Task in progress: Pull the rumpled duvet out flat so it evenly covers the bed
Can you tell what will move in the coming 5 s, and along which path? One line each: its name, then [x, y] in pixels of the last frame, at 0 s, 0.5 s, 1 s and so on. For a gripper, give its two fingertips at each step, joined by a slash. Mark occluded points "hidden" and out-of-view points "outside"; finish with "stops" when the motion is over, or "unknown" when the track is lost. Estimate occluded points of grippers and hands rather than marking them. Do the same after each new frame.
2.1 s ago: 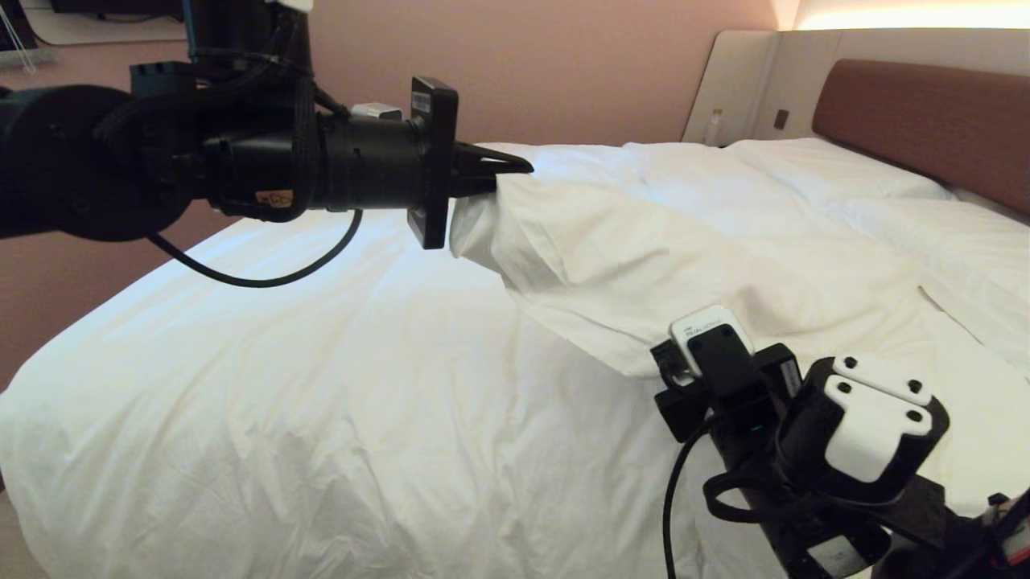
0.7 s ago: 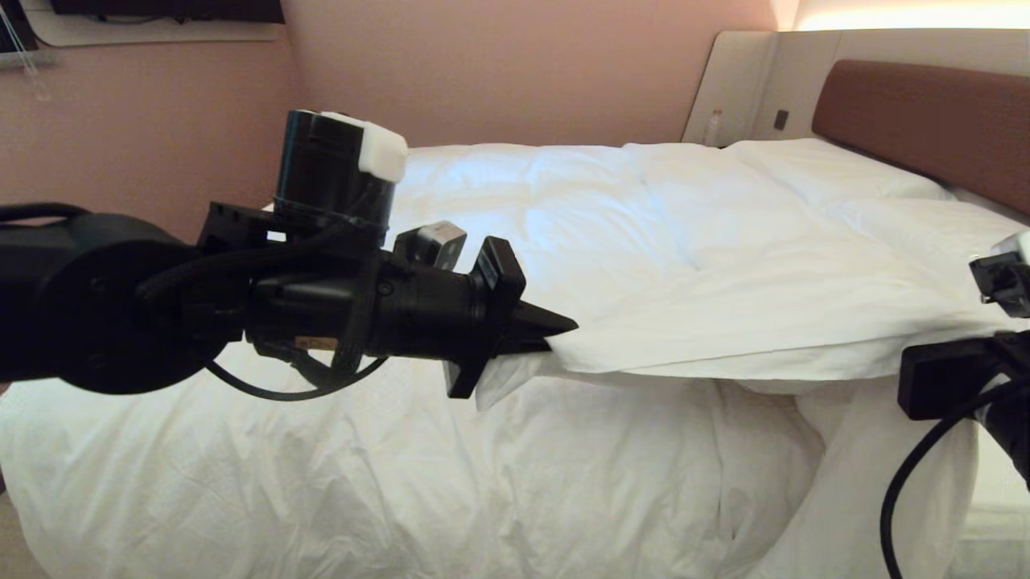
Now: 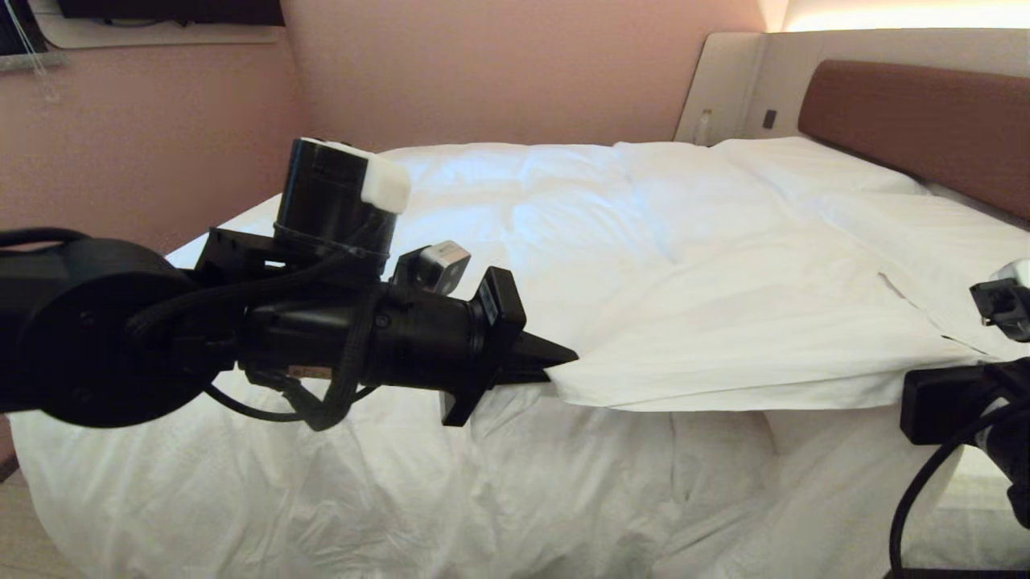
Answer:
white duvet: [509, 376] [507, 352] [507, 345] [511, 341] [525, 347] [531, 353] [527, 355] [523, 356] [520, 357] [517, 357] [503, 356]
robot's left gripper: [573, 359]/[575, 357] [573, 364]/[574, 362] [570, 375]/[572, 373] [577, 379]/[579, 376] [604, 430]/[606, 429] [640, 500]/[643, 498] [663, 548]/[666, 546] [667, 555]/[670, 554] [635, 564]/[694, 542] [625, 566]/[711, 533] [614, 574]/[724, 536]
robot's right gripper: [920, 345]/[921, 345] [914, 344]/[915, 344] [901, 352]/[903, 351] [947, 377]/[949, 377] outside outside outside outside outside outside outside

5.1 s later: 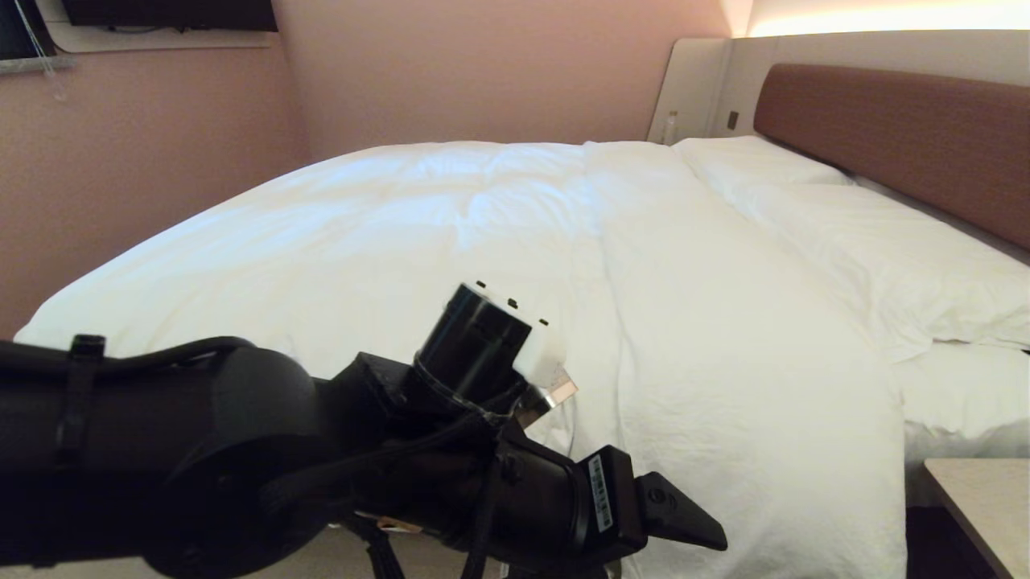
robot's left gripper: [615, 573]/[728, 535] [578, 528]/[694, 474] [411, 411]/[499, 341] [208, 354]/[258, 285] outside outside outside outside outside outside outside

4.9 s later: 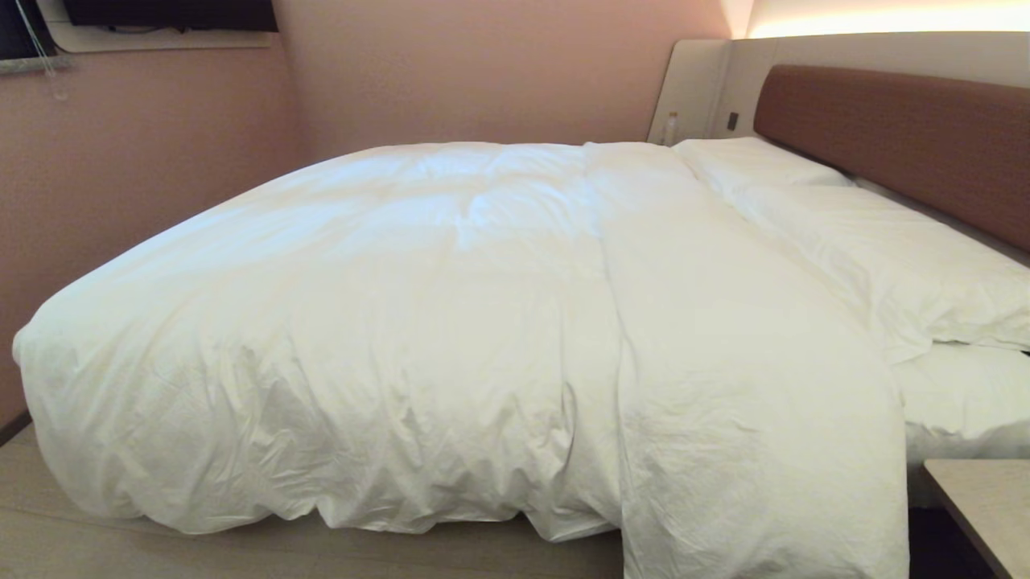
white duvet: [496, 354] [496, 354] [496, 354] [496, 354] [496, 354] [496, 354] [496, 354] [500, 354] [538, 352] [579, 352] [615, 350]

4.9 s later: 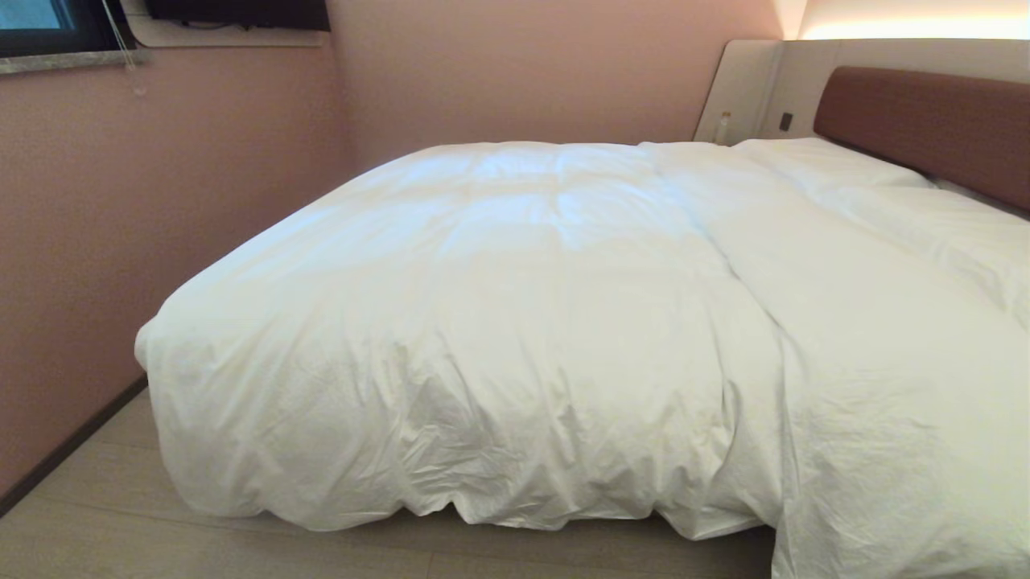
white duvet: [610, 351] [646, 349] [679, 347] [711, 344] [740, 341] [764, 337] [791, 333] [819, 331] [843, 330] [860, 331] [863, 331]

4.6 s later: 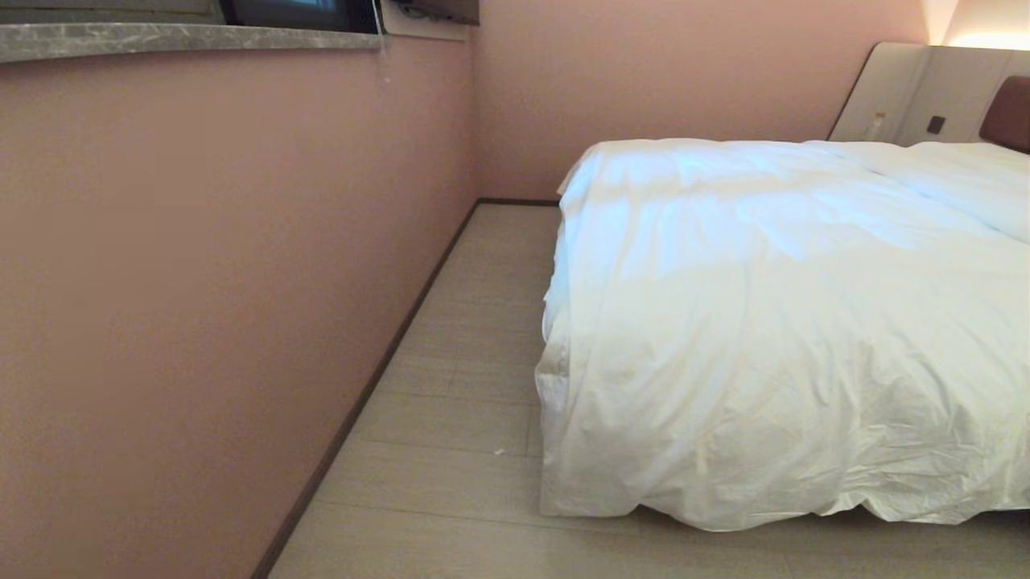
white duvet: [863, 331] [863, 331] [863, 331] [862, 331] [855, 321] [846, 310] [837, 299] stops

